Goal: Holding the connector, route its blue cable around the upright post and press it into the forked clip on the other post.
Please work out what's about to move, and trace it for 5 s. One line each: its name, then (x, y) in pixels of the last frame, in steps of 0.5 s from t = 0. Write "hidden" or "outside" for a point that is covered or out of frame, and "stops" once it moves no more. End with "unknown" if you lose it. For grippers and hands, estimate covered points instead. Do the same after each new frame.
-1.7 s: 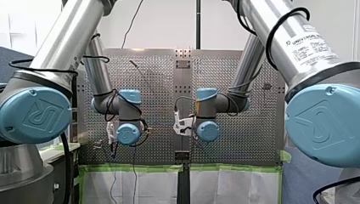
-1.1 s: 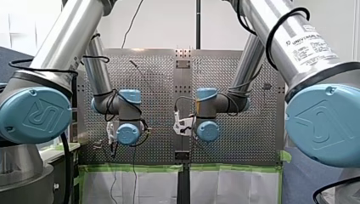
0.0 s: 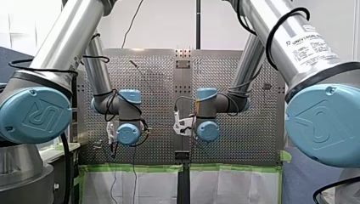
thin blue cable with connector: (134, 158) (134, 158) (134, 158) (134, 158) (134, 158) (131, 158) (127, 159) (128, 158) (134, 152) (130, 145) (129, 136)
robot's left gripper: (141, 124) (141, 124) (141, 124) (141, 124) (141, 124) (141, 125) (136, 128) (138, 126) (140, 113) (135, 105) (132, 92)
robot's right gripper: (193, 120) (193, 120) (193, 120) (193, 120) (193, 120) (193, 120) (195, 131) (195, 137) (191, 119) (188, 96) (185, 75)

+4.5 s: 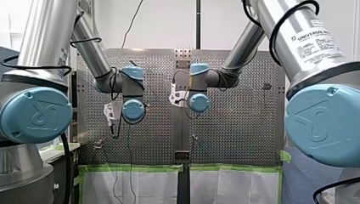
thin blue cable with connector: (130, 145) (129, 136) (129, 127) (124, 120) (122, 117) (122, 117) (120, 118) (120, 122) (123, 124) (126, 123) (130, 123)
robot's left gripper: (135, 105) (132, 92) (127, 70) (122, 52) (118, 45) (116, 44) (111, 58) (114, 73) (117, 77) stops
robot's right gripper: (188, 96) (185, 75) (182, 65) (179, 59) (175, 51) (174, 51) (174, 57) (174, 64) (174, 79) (174, 95) (176, 108)

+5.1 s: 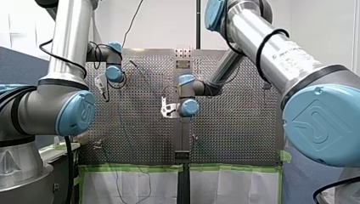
thin blue cable with connector: (130, 123) (131, 122) (133, 120) (137, 120) (140, 121) (142, 121) (142, 119) (142, 116) (142, 115) stops
robot's right gripper: (176, 112) (181, 131) (187, 151) (200, 167) (211, 183) (216, 174) (220, 164) (219, 152) (220, 138) (226, 138) (227, 139)

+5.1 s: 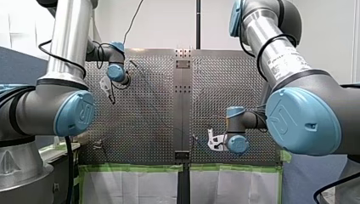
robot's left gripper: (125, 81) (127, 82) (121, 77) (114, 70) (114, 51) (114, 42) (118, 51) (121, 58) (121, 61) (116, 62) (117, 61)

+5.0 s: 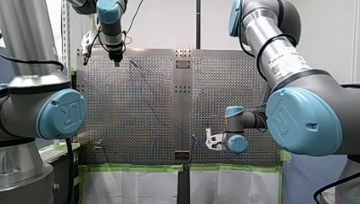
robot's left gripper: (117, 61) (118, 58) (121, 59) (126, 65) (131, 60) (128, 42) (122, 34) (116, 46) (118, 54) (120, 59) (126, 59)

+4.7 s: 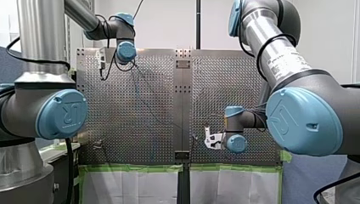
thin blue cable with connector: (146, 110) (146, 110) (146, 109) (146, 109) (145, 105) (145, 102) (144, 104) (145, 105) stops
robot's left gripper: (122, 59) (128, 58) (133, 59) (134, 55) (136, 48) (132, 40) (130, 51) (134, 51) (139, 52) (139, 55) (142, 60)

